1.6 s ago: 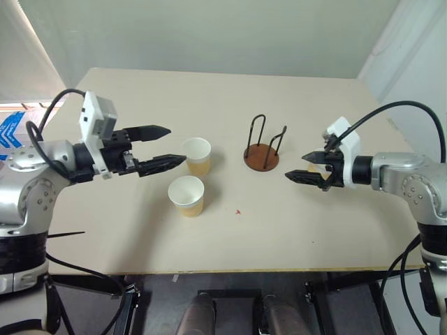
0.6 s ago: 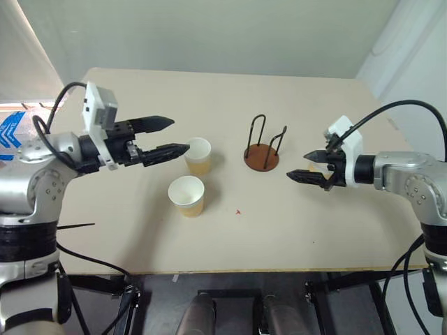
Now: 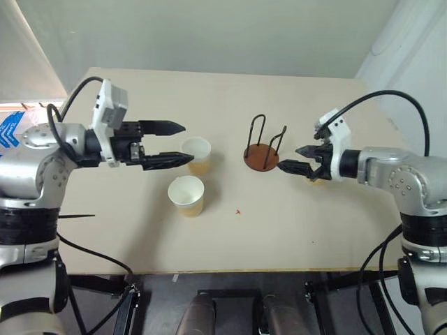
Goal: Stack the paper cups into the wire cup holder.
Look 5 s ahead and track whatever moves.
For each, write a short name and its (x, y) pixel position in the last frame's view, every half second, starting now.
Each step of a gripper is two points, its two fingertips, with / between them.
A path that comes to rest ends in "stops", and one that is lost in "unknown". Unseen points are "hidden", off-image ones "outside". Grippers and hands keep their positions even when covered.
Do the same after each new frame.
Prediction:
wire cup holder with wooden base: (264, 146) (264, 146) (265, 146) (268, 146) (260, 165) (255, 181) (254, 191) (254, 195) stops
left gripper: (186, 128)/(194, 157) (185, 126)/(195, 155) (185, 126)/(194, 154) (181, 129)/(191, 155) (195, 146)/(200, 175) (197, 156)/(198, 189) (194, 158)/(194, 191) (190, 162)/(191, 196) (184, 168)/(185, 202) (188, 156)/(190, 192) (189, 145)/(193, 181)
right gripper: (295, 151)/(277, 165) (283, 145)/(264, 157) (273, 140)/(256, 150) (274, 143)/(268, 147) (269, 163)/(267, 166) (266, 178)/(263, 182) (267, 187)/(264, 200) (285, 180)/(279, 202) (313, 162)/(303, 187) (324, 154)/(316, 180) (314, 156)/(311, 176)

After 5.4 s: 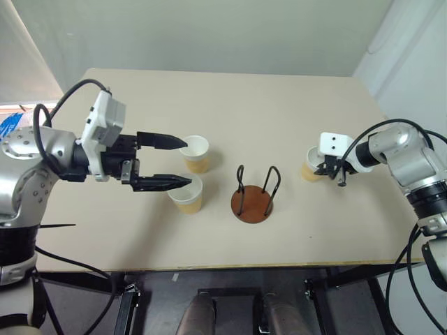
yellow and white paper cup: (318, 163) (300, 167) (274, 174) (254, 188) (254, 188) (254, 188) (254, 188) (254, 188) (255, 188) (259, 188) (261, 188)
yellow and white paper cup: (187, 193) (186, 193) (185, 193) (184, 193) (184, 193) (184, 193) (184, 193) (184, 193) (190, 184) (216, 143) (257, 161)
left gripper: (188, 145)/(192, 181) (186, 140)/(190, 176) (185, 133)/(187, 170) (182, 136)/(182, 174) (168, 169)/(162, 210) (172, 181)/(164, 217) (181, 188)/(172, 216) (189, 195)/(181, 214) (189, 192)/(190, 198) (213, 148)/(217, 158) (251, 162)/(254, 175)
right gripper: (316, 166)/(314, 173) (301, 167)/(301, 176) (279, 172)/(283, 182) (262, 162)/(269, 183) (265, 112)/(260, 144) (267, 118)/(262, 153) (271, 129)/(267, 165) (275, 140)/(272, 177) (282, 150)/(284, 193) (293, 146)/(297, 190) (316, 130)/(315, 179)

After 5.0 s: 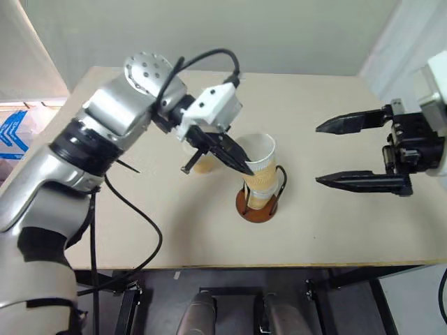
yellow and white paper cup: (257, 161) (269, 160) (267, 165) (267, 184) (264, 184) stops
yellow and white paper cup: (199, 154) (204, 153) (205, 153) (205, 153) (203, 154) (203, 155) (203, 155) (215, 143) (259, 130) (257, 150) (261, 167)
left gripper: (251, 162)/(254, 175) (264, 162)/(265, 174) (263, 169)/(263, 178) (274, 165)/(252, 190) (222, 135)/(210, 167) (205, 143)/(191, 172) (203, 156)/(196, 174) (215, 147)/(217, 154) (256, 131)/(258, 142) (253, 152)/(253, 162) (255, 170)/(251, 181)
right gripper: (316, 130)/(315, 179) (324, 128)/(320, 180) (323, 131)/(318, 181) (324, 129)/(319, 179) (313, 119)/(307, 166) (298, 127)/(295, 172) (303, 131)/(300, 178) (315, 142)/(314, 188) (341, 126)/(339, 174) (344, 125)/(340, 173) (346, 124)/(341, 172)

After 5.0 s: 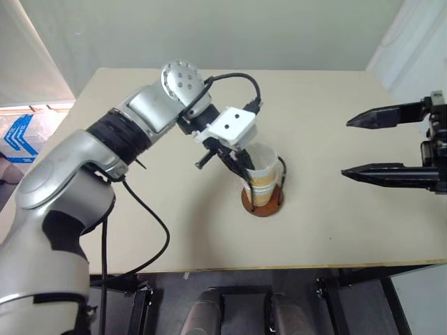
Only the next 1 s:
yellow and white paper cup: (261, 167) (271, 177) (269, 177)
left gripper: (255, 170)/(251, 181) (306, 96)/(291, 140) (180, 110)/(198, 128)
right gripper: (346, 124)/(341, 172) (344, 124)/(339, 172) (351, 138)/(335, 161)

